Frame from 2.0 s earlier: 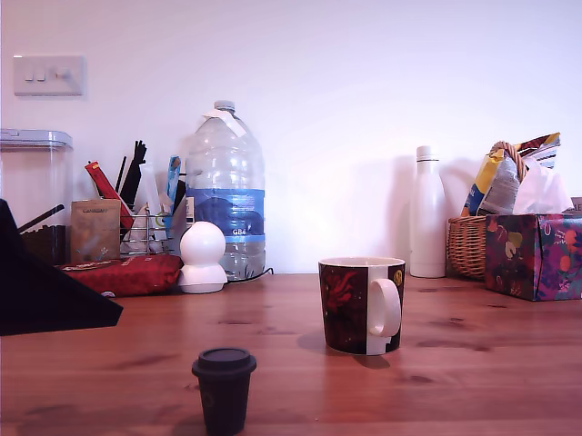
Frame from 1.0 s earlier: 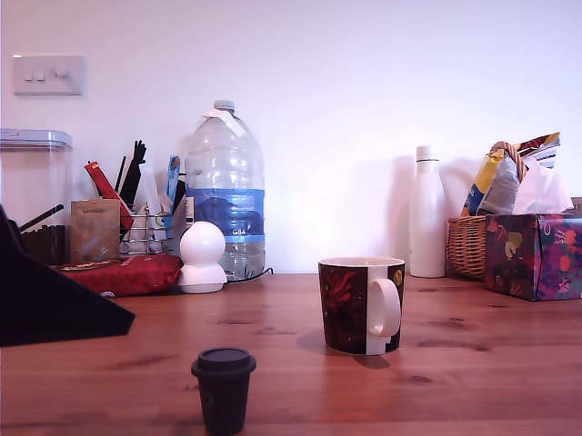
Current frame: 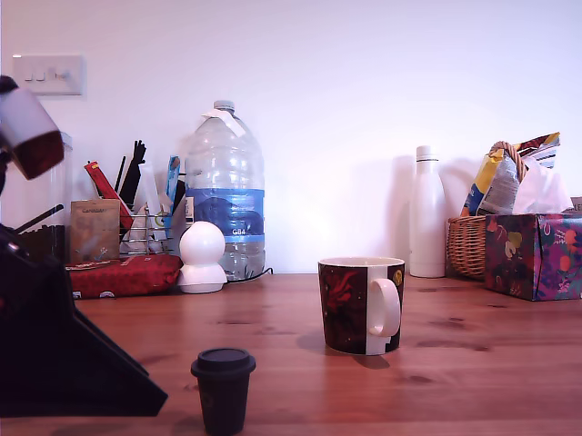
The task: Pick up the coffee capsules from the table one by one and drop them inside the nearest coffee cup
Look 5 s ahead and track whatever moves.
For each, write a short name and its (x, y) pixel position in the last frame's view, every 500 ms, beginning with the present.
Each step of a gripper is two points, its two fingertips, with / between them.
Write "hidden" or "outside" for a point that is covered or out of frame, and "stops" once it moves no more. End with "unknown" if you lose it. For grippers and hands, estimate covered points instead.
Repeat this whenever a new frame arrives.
black coffee capsule: (224, 390) (224, 390) (224, 390) (224, 390) (231, 386) (256, 337) (293, 227) (314, 183) (345, 207) (355, 222) (354, 225)
gripper: (144, 369)/(164, 383) (156, 381)/(177, 404) (182, 376)/(206, 399) (206, 375)/(231, 396) (222, 390)/(233, 403) (238, 366)/(249, 374) (277, 260)/(290, 260) (306, 193)/(320, 189) (335, 222)/(350, 219) (348, 219)/(362, 215) (343, 235)/(357, 232)

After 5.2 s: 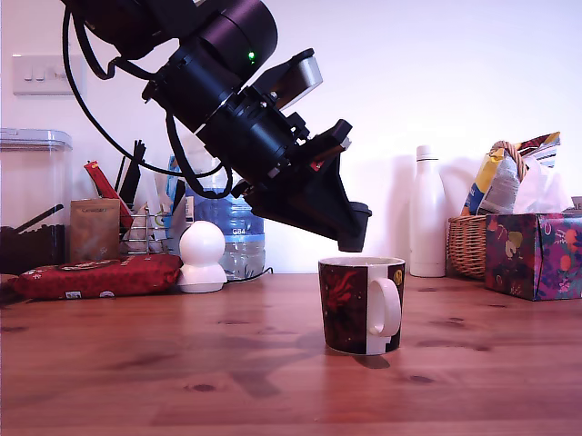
beige coffee capsule: hidden hidden (166, 326) (165, 314) (163, 294) (151, 297) stops
gripper: (343, 235)/(357, 232) (336, 234)/(369, 226) (344, 200)/(368, 192) (339, 199)/(339, 199) (328, 151)/(328, 151) (318, 151)/(319, 151) (262, 168)/(262, 168) (164, 174)/(164, 174) (85, 197)/(86, 196) (51, 194)/(52, 194) (68, 174)/(80, 172)

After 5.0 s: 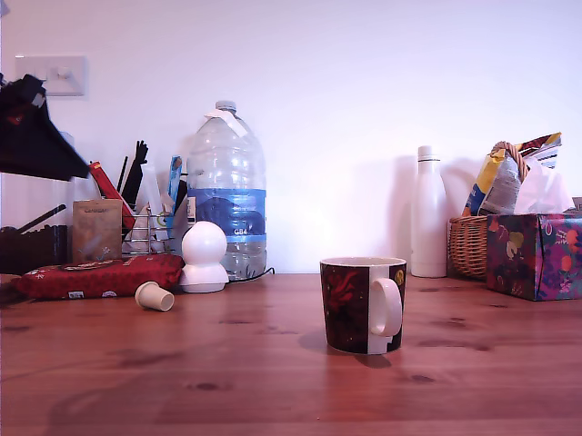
beige coffee capsule: (154, 296) (153, 296) (152, 296) (151, 296) (151, 296) (151, 296) (152, 296) (153, 295) (155, 293) (163, 296) (169, 297)
gripper: (68, 174)/(80, 172) (97, 214)/(126, 212) (96, 249)/(138, 252) (115, 260)/(156, 264) (128, 276)/(167, 280) (132, 288)/(171, 292) (131, 289)/(169, 294) (143, 284)/(166, 287) (152, 282)/(162, 283) (157, 283)/(166, 284) (164, 254)/(171, 253)

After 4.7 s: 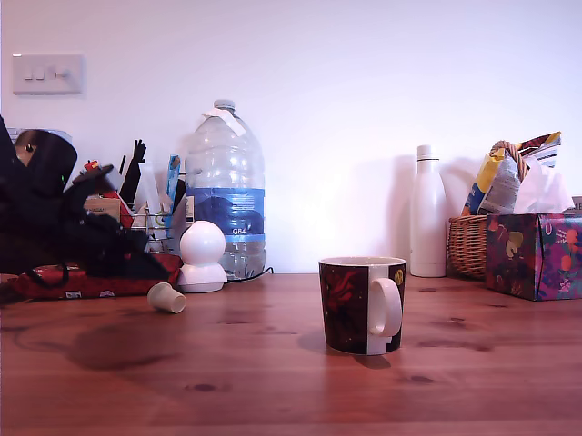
beige coffee capsule: (166, 298) (170, 297) (169, 298) (168, 298) (168, 298) (167, 298) (166, 297) (166, 295) (183, 268) (212, 234) (249, 215)
gripper: (160, 277)/(167, 277) (163, 261)/(171, 260) (144, 286)/(170, 283) (148, 274)/(178, 277) (158, 279)/(187, 285) (156, 298)/(186, 306) (156, 300)/(184, 308) (161, 299)/(178, 303) (180, 298)/(196, 299) (196, 232)/(211, 230) (239, 219)/(253, 213)

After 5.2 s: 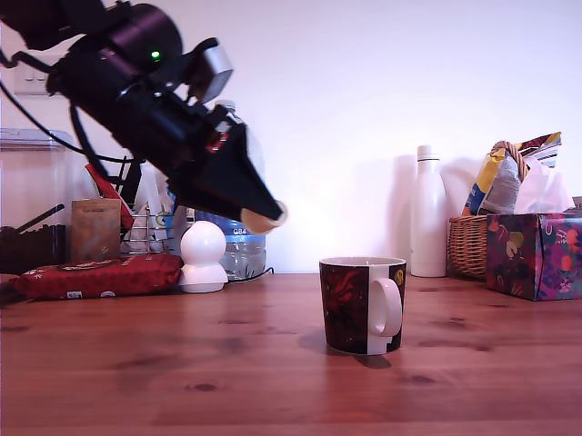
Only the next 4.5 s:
beige coffee capsule: (264, 217) (329, 202) (330, 197) (345, 215) (354, 225) (353, 223) (353, 223) hidden hidden hidden
gripper: (259, 222)/(275, 215) (320, 209)/(343, 201) (327, 201)/(352, 193) (350, 188)/(377, 179) (348, 230)/(375, 222) (347, 230)/(375, 222) (340, 232)/(378, 222) (332, 235)/(385, 221) (335, 207)/(360, 199) (313, 167)/(314, 166)

